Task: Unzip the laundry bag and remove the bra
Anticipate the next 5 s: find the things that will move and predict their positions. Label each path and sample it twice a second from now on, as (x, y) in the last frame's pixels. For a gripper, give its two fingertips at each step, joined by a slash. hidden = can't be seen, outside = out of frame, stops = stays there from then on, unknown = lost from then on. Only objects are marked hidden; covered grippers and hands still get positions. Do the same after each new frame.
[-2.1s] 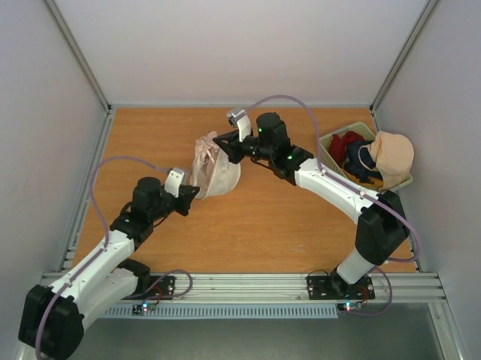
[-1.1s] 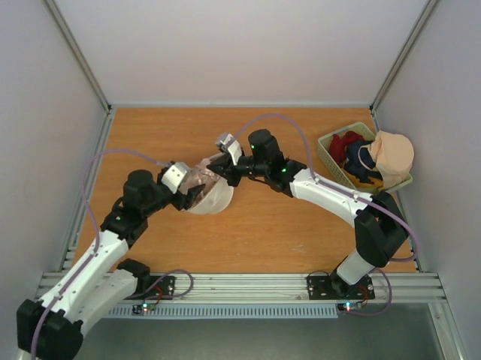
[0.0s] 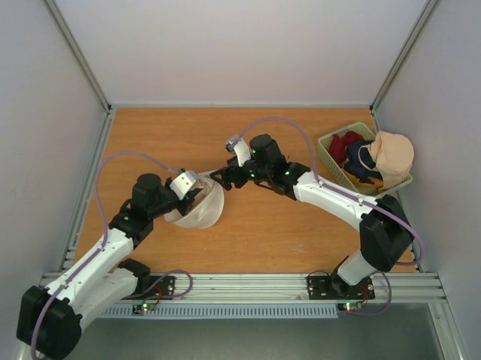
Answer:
white mesh laundry bag: (197, 200) (196, 198) (195, 197) (197, 191) (199, 187) (201, 191) (204, 196) (203, 197) (205, 197) stops
pale pink bra: (194, 197) (192, 196) (192, 194) (199, 178) (197, 175) (198, 190) (199, 197) (200, 198) (207, 198) (215, 183) (261, 137)
robot's left gripper: (203, 185)/(204, 185) (202, 181)/(202, 182) (200, 177)/(200, 177) (200, 167)/(200, 167) (189, 155)/(190, 156) (199, 175)/(199, 175) (200, 176)/(201, 176) (200, 176)/(201, 176) (185, 170)/(206, 179) (180, 177)/(202, 183) (180, 175)/(202, 182)
robot's right gripper: (212, 169)/(231, 163) (207, 184)/(220, 181) (211, 186)/(211, 186) (220, 194)/(220, 194) (224, 198)/(224, 198) (218, 193)/(230, 187) (197, 187)/(218, 174) (200, 183)/(205, 179) (209, 178)/(210, 177) (212, 169)/(212, 168) (262, 110)/(263, 110)

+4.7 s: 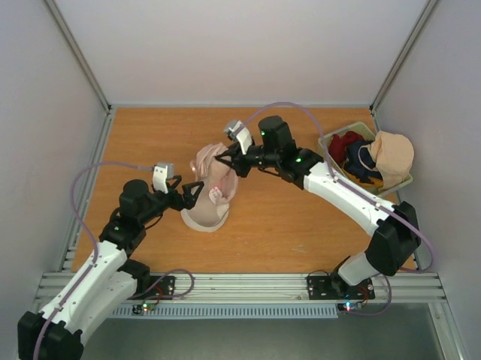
white mesh laundry bag: (207, 196) (207, 196) (208, 196) (208, 196) (209, 196) (207, 203) (209, 209) (210, 211) (210, 209) (212, 207) (229, 185)
pale pink bra: (216, 174) (292, 113) (317, 127) (342, 142) (359, 151) (361, 147) stops
robot's left gripper: (182, 176)/(203, 183) (177, 181)/(199, 184) (179, 188)/(201, 190) (184, 194)/(202, 197) (191, 197)/(194, 198) (205, 194)/(205, 194) (208, 196)/(208, 196) (202, 187)/(202, 187) (200, 186)/(200, 186) stops
robot's right gripper: (219, 153)/(220, 152) (309, 95)/(310, 95) (381, 112)/(382, 112) (378, 141)/(378, 141) (361, 142)/(387, 149) (331, 111)/(362, 115) (258, 140)/(284, 128) (242, 169)/(258, 151) (242, 182)/(248, 159) (240, 188)/(242, 178) (252, 162)/(252, 162)

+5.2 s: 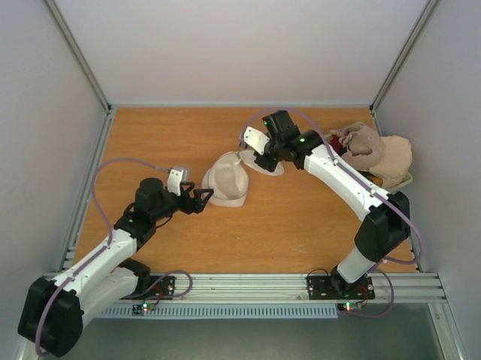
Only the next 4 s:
white mesh laundry bag: (234, 177) (250, 173) (243, 177) stops
robot's left gripper: (195, 183)/(213, 191) (194, 182)/(214, 190) (190, 186)/(211, 193) (189, 186)/(210, 193) (186, 185)/(207, 192) (167, 176)/(191, 179) (124, 176)/(152, 172) (129, 180)/(156, 177) (149, 165)/(174, 167)
robot's right gripper: (259, 151)/(259, 151) (271, 142)/(272, 142) (245, 147)/(245, 146) (226, 164)/(230, 160) (205, 167)/(225, 155) (240, 114)/(271, 108) (323, 140)/(351, 147) (333, 167)/(358, 176) (322, 157)/(346, 162)

